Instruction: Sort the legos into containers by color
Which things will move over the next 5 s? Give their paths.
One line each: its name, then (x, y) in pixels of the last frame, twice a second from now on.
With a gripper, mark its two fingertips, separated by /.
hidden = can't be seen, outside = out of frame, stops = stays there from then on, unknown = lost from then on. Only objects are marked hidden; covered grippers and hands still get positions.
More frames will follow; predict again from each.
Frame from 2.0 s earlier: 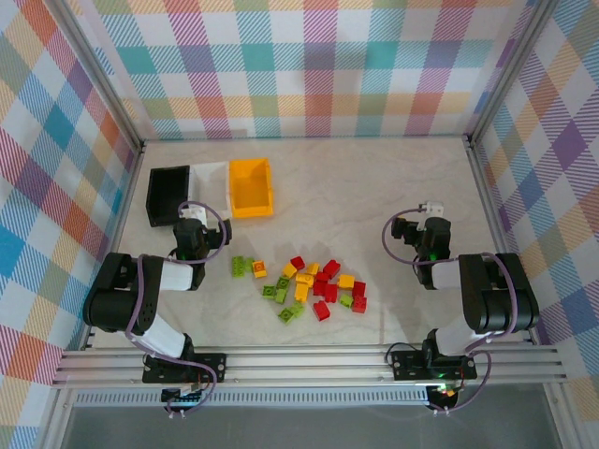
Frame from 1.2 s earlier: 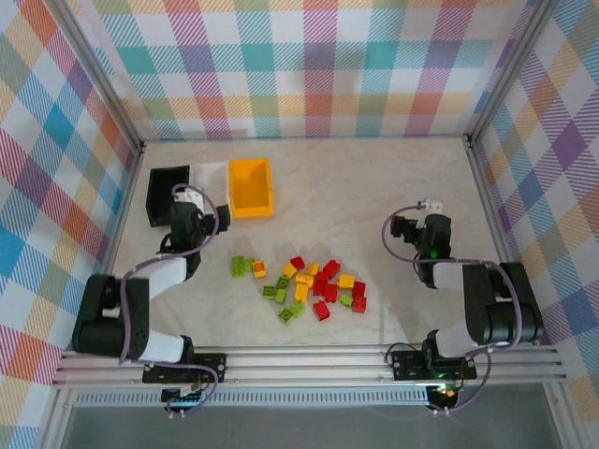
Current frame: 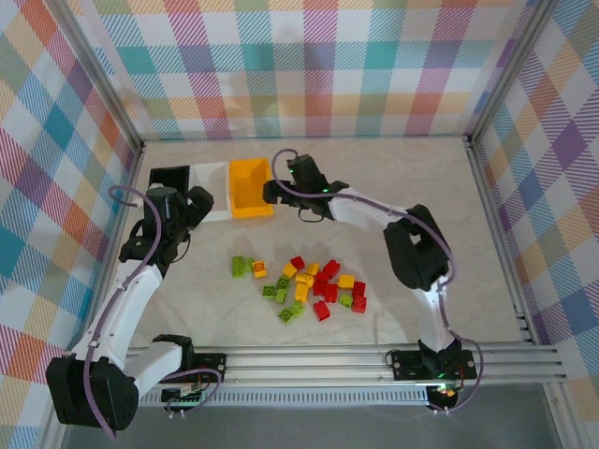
black bin: (168, 195) (168, 195) (178, 194) (241, 210) (256, 218) stops
white bin: (210, 192) (210, 192) (222, 193) (284, 207) (299, 216) stops
yellow bin: (251, 188) (251, 188) (264, 191) (326, 204) (342, 214) stops
red lego brick: (358, 305) (358, 305) (358, 305) (358, 305) (358, 305) (358, 305) (358, 305) (358, 305) hidden hidden (330, 212)
robot's left gripper: (180, 222)/(202, 196) (190, 231)/(212, 207) (194, 236)/(217, 213) (199, 236)/(222, 213) (205, 238)/(229, 217) (211, 244)/(237, 225) (212, 258)/(238, 239) (211, 259)/(238, 241) (211, 261)/(237, 243) (209, 270)/(238, 253) (212, 278)/(238, 265)
robot's right gripper: (270, 191)/(296, 193) (259, 187)/(275, 187) (282, 193)/(287, 193) (343, 208)/(348, 207) (358, 219)/(363, 218) (353, 225)/(375, 228) (353, 295)/(378, 298) (355, 302)/(370, 304) (360, 295)/(369, 296) (340, 217)/(348, 218) (328, 202)/(349, 207)

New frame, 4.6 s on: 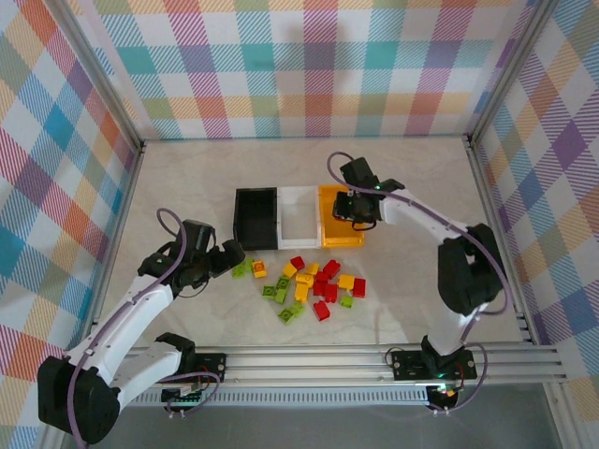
long green lego brick: (238, 266) (238, 266) (238, 266) (232, 268) (231, 267) hidden (225, 270) hidden hidden hidden hidden
robot's left gripper: (210, 271)/(237, 255) (216, 278)/(240, 266) (217, 282)/(236, 272) (210, 273)/(236, 262) (211, 269)/(236, 261) (209, 275)/(235, 264) (208, 273)/(238, 262) (212, 276)/(236, 266) (215, 277)/(234, 268) (230, 230)/(249, 222) (240, 213)/(267, 204)
robot's right gripper: (338, 212)/(346, 214) (330, 204)/(351, 208) (335, 207)/(356, 211) (335, 206)/(357, 211) (339, 205)/(361, 210) (340, 206)/(362, 211) (343, 206)/(365, 212) (344, 207)/(365, 213) (346, 206)/(368, 212) (348, 211)/(370, 218) (351, 214)/(374, 221)

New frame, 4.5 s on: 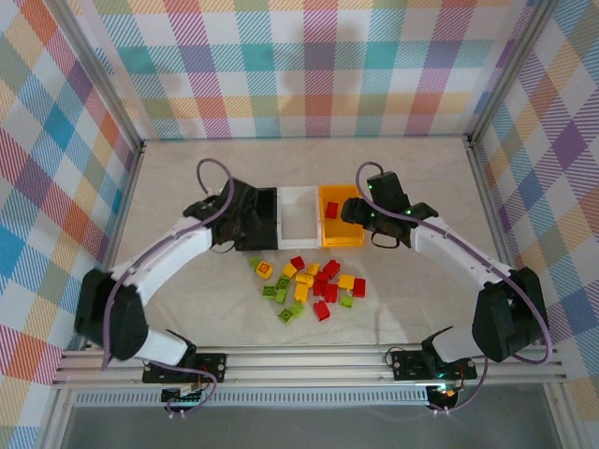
red lego brick: (331, 268) (331, 268) (331, 268) (331, 268) (332, 270) (337, 259) (344, 244) (350, 229) stops
robot's left gripper: (231, 229)/(250, 221) (240, 212)/(267, 204) (239, 218)/(272, 207) (227, 260)/(259, 250) (226, 264)/(258, 254) (224, 264)/(256, 254) (223, 264)/(256, 255) (244, 267)/(273, 262) (251, 271)/(271, 268) (254, 264)/(267, 262) (294, 208)/(307, 206)
robot's right gripper: (348, 211)/(370, 218) (351, 214)/(374, 221) (339, 244)/(362, 247) (326, 261)/(347, 264) (324, 264)/(341, 270) (330, 252)/(340, 255) (335, 206)/(345, 209) (329, 202)/(350, 207) (335, 206)/(357, 211) (338, 213)/(360, 218) (349, 234)/(371, 239)

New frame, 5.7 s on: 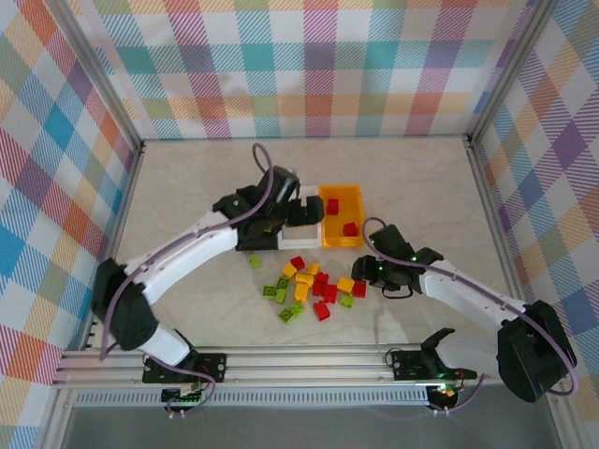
red lego brick: (359, 288) (359, 289) hidden hidden (343, 215) stops
robot's left gripper: (283, 212)/(317, 209) (249, 256)/(283, 252) (247, 256)/(281, 251) (238, 256)/(273, 250) (229, 261)/(264, 255) (236, 264)/(266, 260) (244, 260)/(263, 256) (247, 262)/(254, 261) (242, 219)/(249, 216) (242, 213)/(268, 202) (241, 241)/(272, 233)
robot's right gripper: (356, 274)/(374, 278) (353, 288)/(370, 291) (356, 289)/(369, 291) (346, 232)/(355, 234) (329, 201)/(349, 205) (333, 211)/(355, 216) (336, 209)/(357, 214) (339, 209)/(360, 214) (342, 218)/(363, 223) (347, 225)/(369, 231) (326, 257)/(348, 260)

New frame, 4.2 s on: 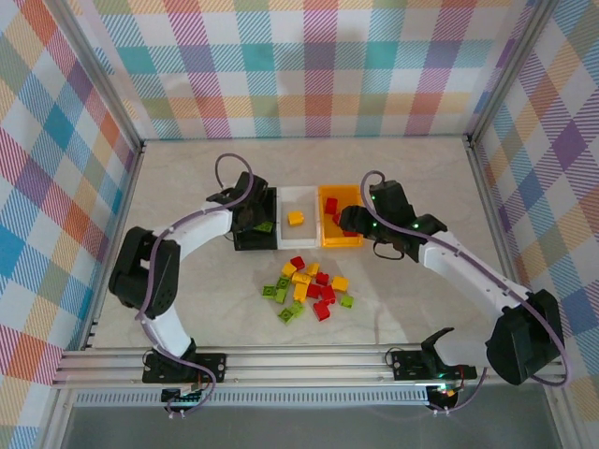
yellow lego brick: (340, 283) (340, 283) (340, 283) (344, 284) (351, 286) (353, 286) hidden hidden (294, 211) stops
robot's left gripper: (246, 220)/(254, 216) (245, 209)/(277, 198) (233, 259)/(264, 250) (230, 267)/(260, 257) (229, 267)/(260, 258) (231, 267)/(262, 258) (231, 268)/(262, 260) (229, 270)/(260, 262) (228, 273)/(260, 266) (250, 270)/(282, 271) (268, 264)/(294, 268)
robot's right gripper: (345, 219)/(366, 225) (343, 235)/(365, 240) (324, 264)/(346, 267) (333, 278)/(356, 281) (350, 278)/(372, 282) (344, 282)/(366, 288) (349, 282)/(363, 285) (304, 221)/(317, 221) (283, 210)/(303, 210) (306, 210)/(329, 212) (335, 220)/(359, 225)

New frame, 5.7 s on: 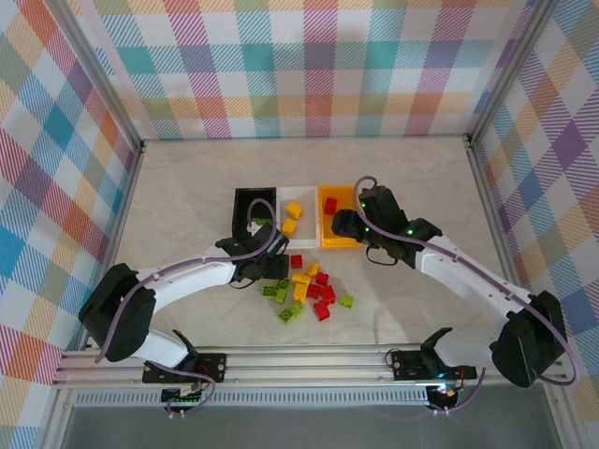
green lego brick: (269, 292) (269, 292) (269, 292) (269, 292) (269, 292) (269, 292) hidden hidden hidden hidden (251, 214)
robot's left gripper: (251, 264)/(280, 266) (260, 270)/(281, 272) (266, 268)/(276, 269) (291, 212)/(302, 213) (283, 209)/(311, 209) (248, 273)/(280, 273) (247, 293)/(272, 292) (244, 291)/(261, 290) (248, 248)/(258, 246) (245, 216)/(261, 213) (257, 201)/(290, 195)
robot's right gripper: (338, 221)/(362, 227) (343, 220)/(367, 226) (345, 223)/(368, 229) (352, 224)/(376, 232) (355, 230)/(379, 237) (356, 236)/(379, 244) (356, 237)/(379, 244) (357, 236)/(380, 244) (357, 235)/(381, 243) (357, 239)/(381, 247) (344, 269)/(367, 273)

